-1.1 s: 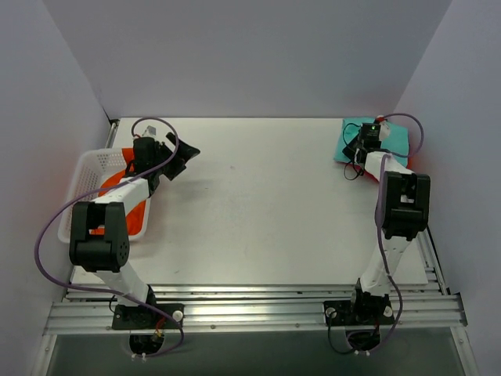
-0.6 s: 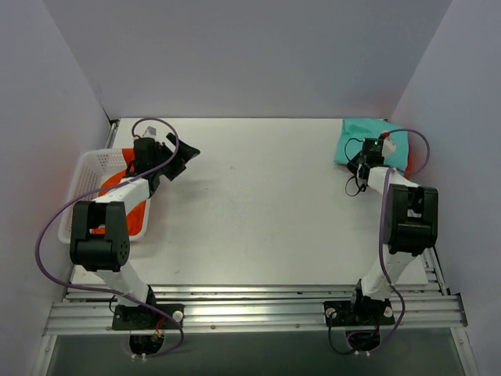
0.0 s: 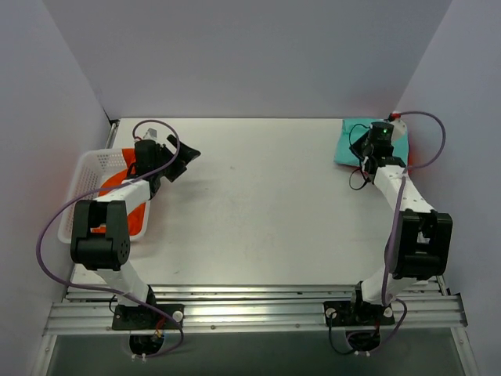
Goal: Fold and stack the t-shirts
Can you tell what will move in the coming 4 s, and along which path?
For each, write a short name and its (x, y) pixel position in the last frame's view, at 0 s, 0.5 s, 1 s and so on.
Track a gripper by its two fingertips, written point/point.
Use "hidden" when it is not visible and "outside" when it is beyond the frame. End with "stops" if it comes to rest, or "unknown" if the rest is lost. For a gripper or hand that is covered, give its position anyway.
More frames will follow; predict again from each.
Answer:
robot's left gripper: (186, 167)/(199, 151) (187, 165)/(200, 150) (189, 165)/(202, 151) (188, 165)/(201, 151) (192, 165)/(207, 153) (181, 145)/(201, 135) (183, 182)/(199, 175) (147, 208)/(165, 199) (130, 196)/(155, 187)
robot's right gripper: (354, 144)/(354, 144) (345, 124)/(345, 124) (345, 122)/(345, 122) (354, 129)/(354, 129) (338, 109)/(350, 122) (292, 95)/(312, 100) (268, 196)/(272, 195) (239, 237)/(264, 231) (231, 247)/(255, 240)

